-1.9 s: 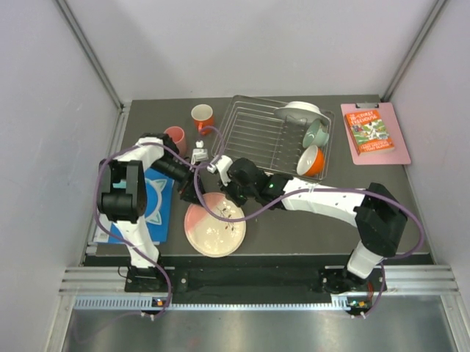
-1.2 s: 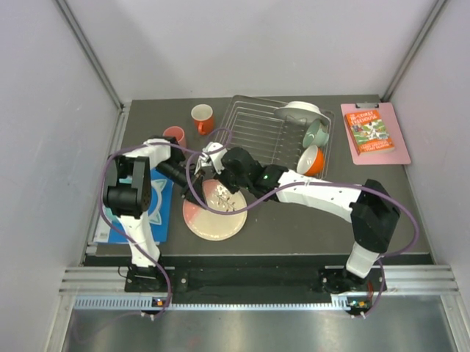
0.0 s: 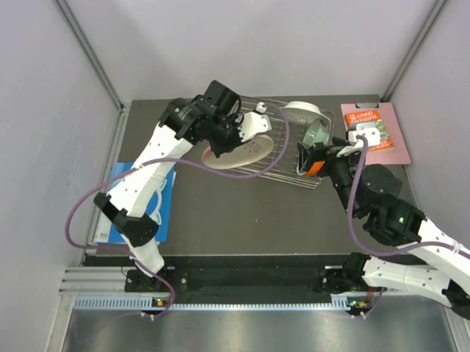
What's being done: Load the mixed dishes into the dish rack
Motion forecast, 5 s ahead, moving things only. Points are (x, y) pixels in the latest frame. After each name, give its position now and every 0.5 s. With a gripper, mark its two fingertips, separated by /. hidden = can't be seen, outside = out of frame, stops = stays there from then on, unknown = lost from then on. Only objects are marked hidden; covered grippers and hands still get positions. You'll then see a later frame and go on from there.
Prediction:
wire dish rack: (274, 141) (274, 141) (274, 141) (274, 141) (278, 139) (279, 140) (281, 140) (283, 139) (284, 138) (284, 139) (285, 143)
green bowl: (316, 135) (316, 135) (316, 135) (317, 134) (320, 131) (321, 131) (321, 131) (323, 130) (324, 128) (324, 129) (324, 132)
orange and white bowl: (311, 161) (311, 161) (311, 161) (312, 161) (316, 158) (317, 158) (318, 158) (321, 157) (323, 155) (323, 156) (322, 160)
robot's left gripper: (230, 148)/(231, 151) (260, 133)/(260, 136) (279, 139)/(278, 142) (283, 141)/(282, 144) (287, 141)/(286, 144) (287, 143)/(286, 146) (287, 142)/(287, 146) (288, 141)/(287, 145) (285, 141)/(284, 144) (283, 141)/(283, 144) (279, 145)/(279, 148)
robot's right gripper: (301, 141)/(333, 137) (333, 149)/(366, 150) (339, 157)/(371, 161) (337, 160)/(370, 164) (336, 160)/(368, 164) (329, 161)/(362, 164) (326, 164)/(358, 167) (325, 164)/(357, 167) (325, 168)/(357, 171) stops

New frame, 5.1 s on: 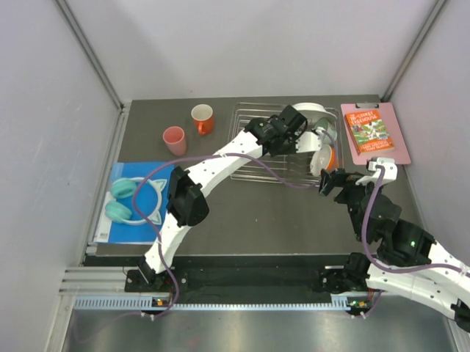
robot's left gripper: (279, 146)/(279, 149) (277, 150)/(278, 153) (281, 147)/(281, 150) (297, 131)/(292, 155) (297, 131)/(292, 156) (290, 128)/(289, 155) (253, 132)/(258, 158) (242, 131)/(251, 155) (220, 145)/(234, 162) (205, 127)/(222, 140) (211, 127)/(227, 140)
robot's right gripper: (323, 169)/(354, 172) (320, 172)/(350, 174) (322, 173)/(352, 175) (324, 174)/(354, 177) (325, 174)/(356, 177) (326, 170)/(357, 174) (306, 156)/(337, 159) (297, 137)/(328, 135) (266, 127)/(294, 118) (307, 126)/(337, 120) (291, 155)/(314, 139)

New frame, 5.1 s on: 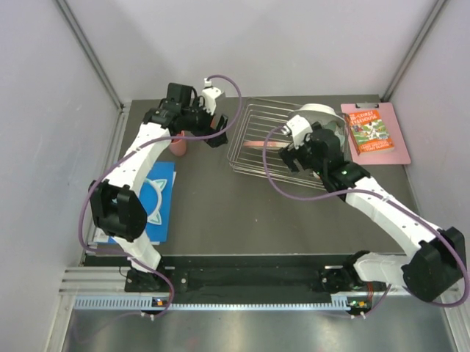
pink and cream plate: (270, 145) (270, 145) (270, 145) (270, 146) (272, 147) (279, 146) (290, 144) (296, 145) (299, 147) (300, 148) (300, 151)
robot's left gripper: (211, 128)/(228, 141) (219, 132)/(235, 144) (222, 134)/(237, 146) (223, 138)/(239, 149) (230, 141)/(245, 153) (227, 142)/(242, 154) (224, 145)/(240, 157) (224, 145)/(239, 158) (224, 145)/(239, 157) (230, 137)/(245, 151) (231, 150)/(246, 162)
robot's right gripper: (289, 157)/(310, 140) (276, 157)/(292, 138) (271, 151)/(284, 134) (275, 151)/(283, 140) (286, 148)/(292, 141) (303, 147)/(309, 141) (319, 143)/(325, 139) (336, 143)/(343, 140) (329, 156)/(352, 150) (326, 160)/(356, 157) (332, 153)/(364, 155)

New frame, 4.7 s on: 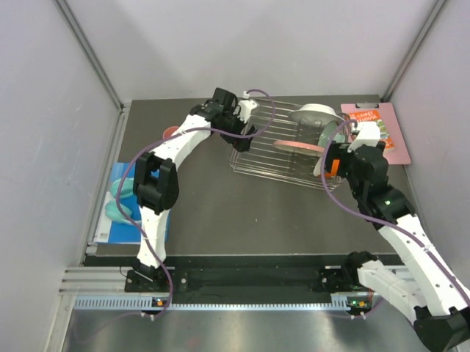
pink and cream plate: (300, 148) (300, 152) (296, 159) (291, 165) (291, 171) (293, 176) (294, 179) stops
wire dish rack: (289, 144) (289, 147) (284, 154) (278, 161) (278, 166) (281, 170) (282, 173) stops
white deep plate: (316, 116) (313, 118) (304, 122) (297, 127) (298, 132) (302, 137) (304, 140) stops
green bowl: (332, 136) (328, 138) (321, 141) (315, 145) (316, 150) (319, 155) (322, 159) stops
orange and white bowl: (328, 164) (328, 165) (324, 169) (320, 173) (321, 179) (323, 185) (325, 189) stops
robot's left gripper: (233, 136)/(248, 149) (228, 155)/(243, 167) (220, 171)/(235, 185) (217, 180)/(229, 197) (218, 179)/(228, 199) (221, 181)/(229, 202) (219, 133)/(234, 154) (196, 114)/(215, 126) (199, 109)/(220, 119) (204, 116)/(223, 127) (202, 107)/(221, 118)
robot's right gripper: (328, 154)/(359, 154) (333, 152)/(364, 155) (333, 154)/(364, 157) (334, 155)/(365, 160) (332, 157)/(363, 161) (331, 157)/(362, 161) (330, 158)/(360, 162) (329, 151)/(359, 153) (323, 147)/(352, 146) (328, 144)/(360, 144) (324, 144)/(355, 144)

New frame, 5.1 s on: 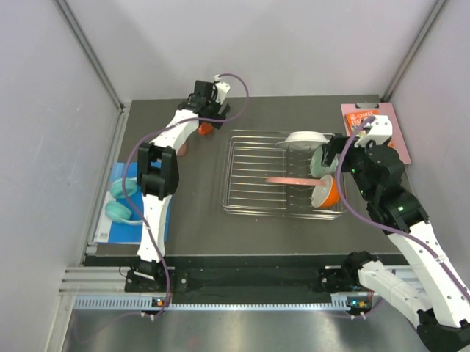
orange mug: (203, 119) (201, 120) (204, 119) (207, 118) (215, 122) (222, 132) (222, 133) (222, 133) (227, 139) (245, 140) (251, 148)
robot's left gripper: (201, 111)/(219, 122) (210, 122)/(212, 123) (189, 70)/(191, 70) (200, 97)/(200, 97) (218, 114)/(217, 114) (224, 126)/(224, 125) (224, 128)/(224, 128) (224, 129)/(224, 129) (203, 117)/(204, 118) (165, 126)/(171, 124) (166, 150)/(177, 150)
robot's right gripper: (324, 144)/(355, 144) (325, 143)/(355, 143) (299, 137)/(325, 133) (258, 145)/(261, 131) (244, 131)/(239, 128) (232, 124)/(226, 126) (226, 118)/(220, 123) (219, 124)/(216, 128) (227, 126)/(231, 131) (235, 112)/(256, 109) (241, 145)/(260, 137)

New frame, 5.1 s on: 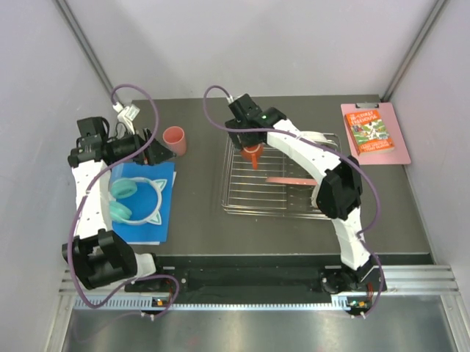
orange mug: (251, 150) (247, 159) stops
pink cup: (175, 140) (175, 140) (175, 140) (175, 140) (175, 140) (175, 139) (177, 134) (188, 130) (200, 142) (208, 140) (212, 136)
robot's left gripper: (165, 152)/(177, 153) (164, 158)/(177, 162) (164, 161)/(178, 164) (168, 145)/(185, 150) (166, 125)/(187, 132) (182, 135)/(195, 141) (185, 141)/(186, 141) (190, 114)/(191, 115) (204, 147)/(204, 149) (211, 142)/(211, 143) (214, 140)/(215, 141)
robot's right gripper: (240, 147)/(258, 140) (234, 158)/(252, 150) (232, 155)/(253, 146) (235, 139)/(259, 129) (258, 110)/(290, 101) (258, 118)/(290, 110) (258, 121)/(289, 113) (251, 137)/(275, 130) (249, 133)/(245, 144) (231, 136)/(226, 146) (222, 135)/(218, 146)

